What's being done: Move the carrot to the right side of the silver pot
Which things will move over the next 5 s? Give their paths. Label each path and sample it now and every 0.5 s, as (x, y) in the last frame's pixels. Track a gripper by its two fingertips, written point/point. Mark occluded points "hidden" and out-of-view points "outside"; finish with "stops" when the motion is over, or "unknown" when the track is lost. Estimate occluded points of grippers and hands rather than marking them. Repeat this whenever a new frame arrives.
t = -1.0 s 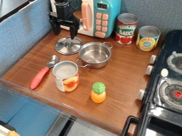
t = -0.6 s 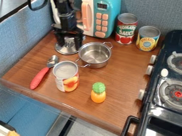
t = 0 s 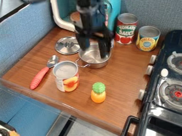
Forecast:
orange toy pineapple with green top: (98, 93) (98, 93) (98, 93) (105, 86) (116, 73) (127, 61) (129, 59) stops
black robot gripper: (84, 50)/(104, 58) (80, 77)/(99, 88) (87, 88)/(106, 98) (96, 83)/(114, 91) (107, 72)/(124, 78) (119, 61)/(133, 65) (121, 56)/(137, 60) (120, 52)/(138, 58) (120, 48)/(139, 54) (118, 43)/(138, 49) (117, 39)/(137, 44)

